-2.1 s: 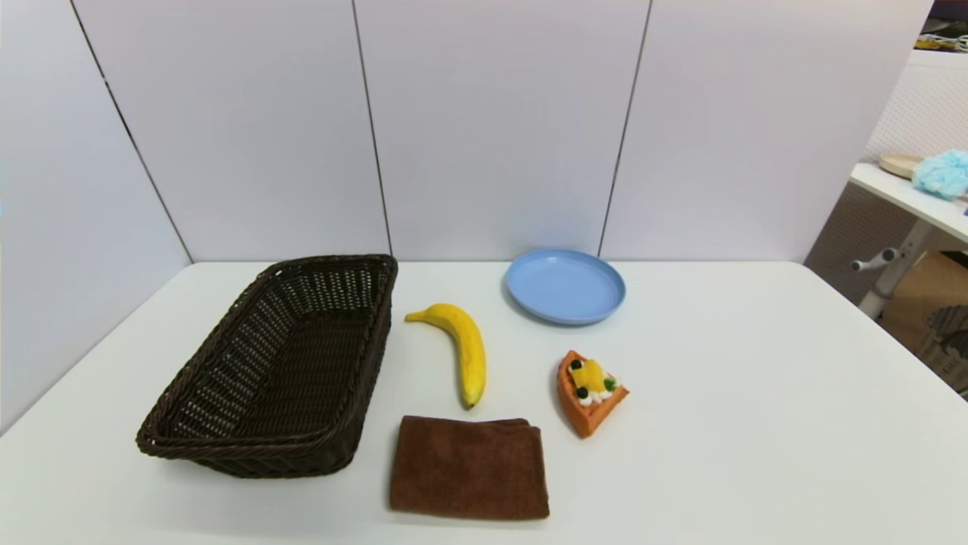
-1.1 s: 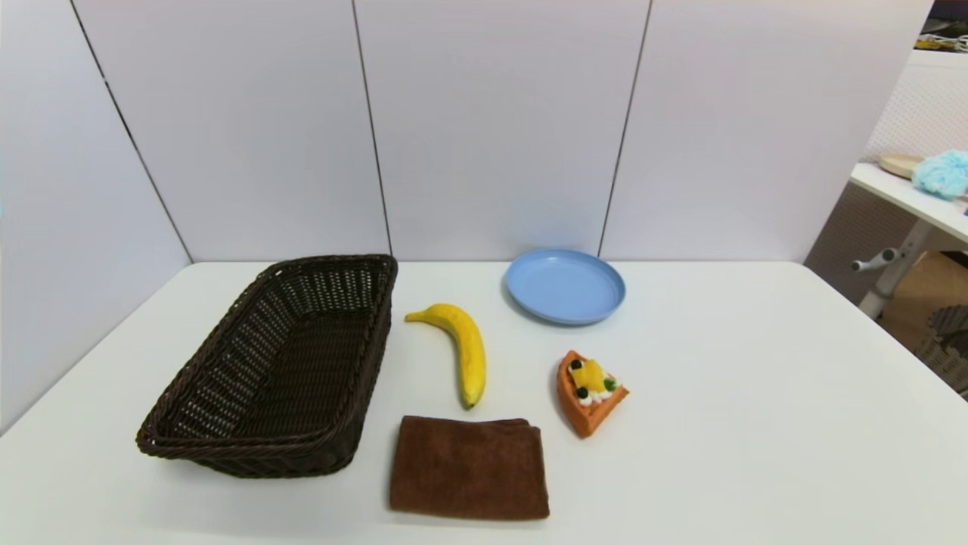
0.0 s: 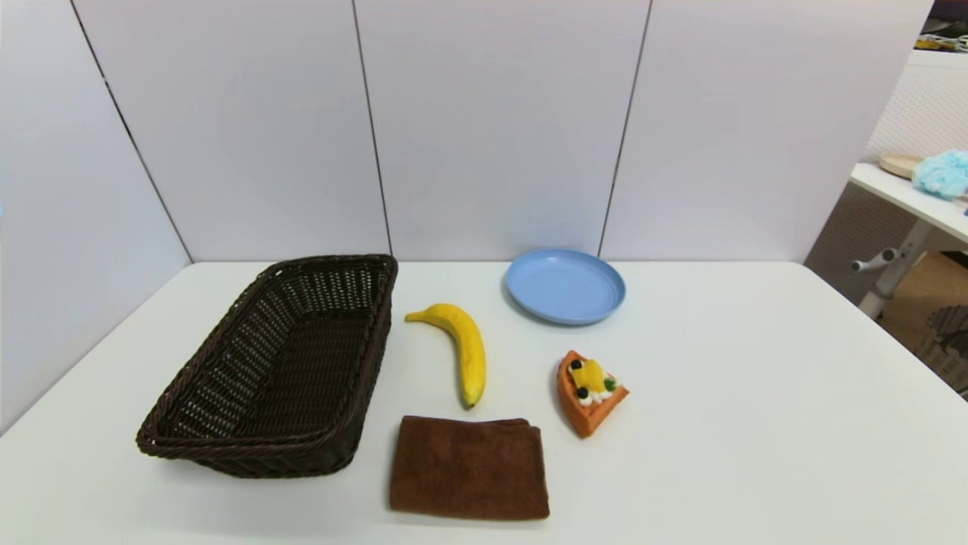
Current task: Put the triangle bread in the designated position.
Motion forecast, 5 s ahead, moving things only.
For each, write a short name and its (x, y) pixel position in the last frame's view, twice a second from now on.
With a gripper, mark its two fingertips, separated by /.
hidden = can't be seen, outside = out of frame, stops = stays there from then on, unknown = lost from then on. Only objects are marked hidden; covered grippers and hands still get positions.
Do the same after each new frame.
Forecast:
robot's left gripper: outside outside outside (109, 110)/(211, 140) (350, 191)/(434, 242) (471, 252)/(552, 314) (535, 286)/(613, 341) (553, 327)/(639, 363) (562, 357)/(647, 398) (571, 374)/(656, 418) (563, 383)/(645, 425)

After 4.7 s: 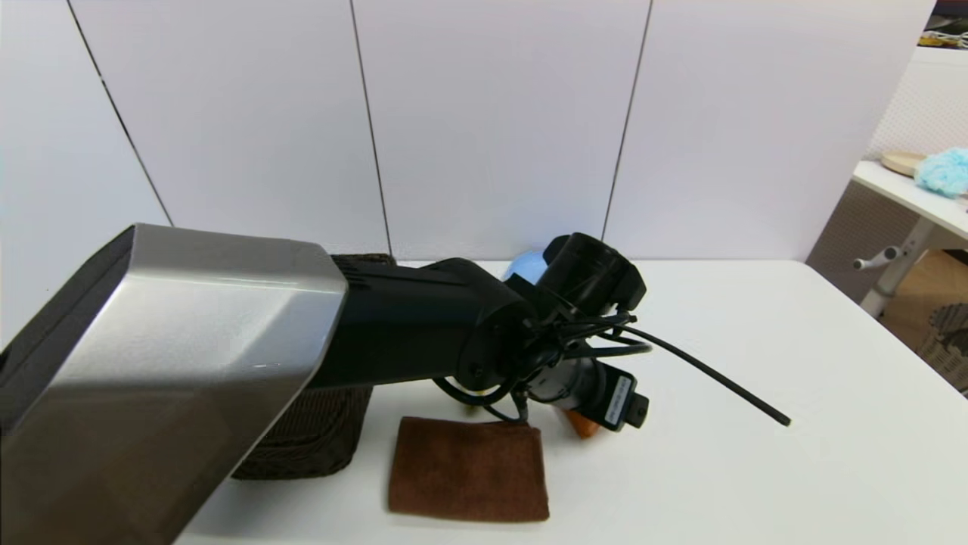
triangle bread with fruit topping: (591, 394) (591, 394) (591, 394) (590, 395) (588, 381) (586, 366) (492, 256) (332, 151) (148, 127) (74, 164) (105, 244)
robot's left gripper: (569, 377)/(653, 421) (558, 382)/(638, 421) (557, 374)/(635, 408) (560, 376)/(635, 410) (568, 390)/(608, 414) (575, 362)/(614, 384) (548, 265)/(594, 282) (318, 129)/(367, 141) (26, 77)/(91, 87) (40, 155)/(94, 157) (104, 254)/(150, 255)

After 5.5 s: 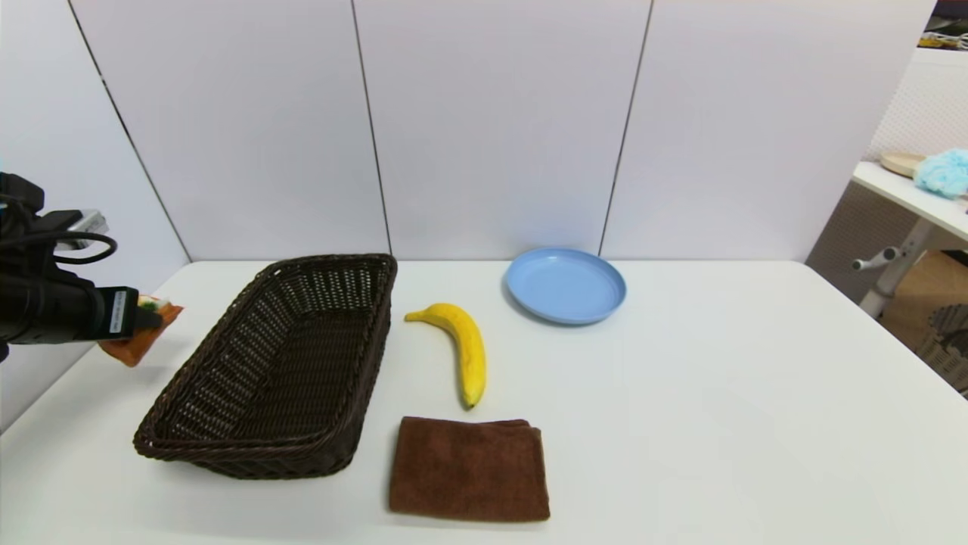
triangle bread with fruit topping: (138, 329) (144, 347) (156, 354) (163, 351) stops
robot's left gripper: (111, 323)/(154, 322) (117, 346)/(159, 343) (130, 351)/(173, 348) (121, 356)/(187, 351) (99, 318)/(177, 313) outside/(77, 143) outside/(25, 97) outside outside/(22, 486) outside outside

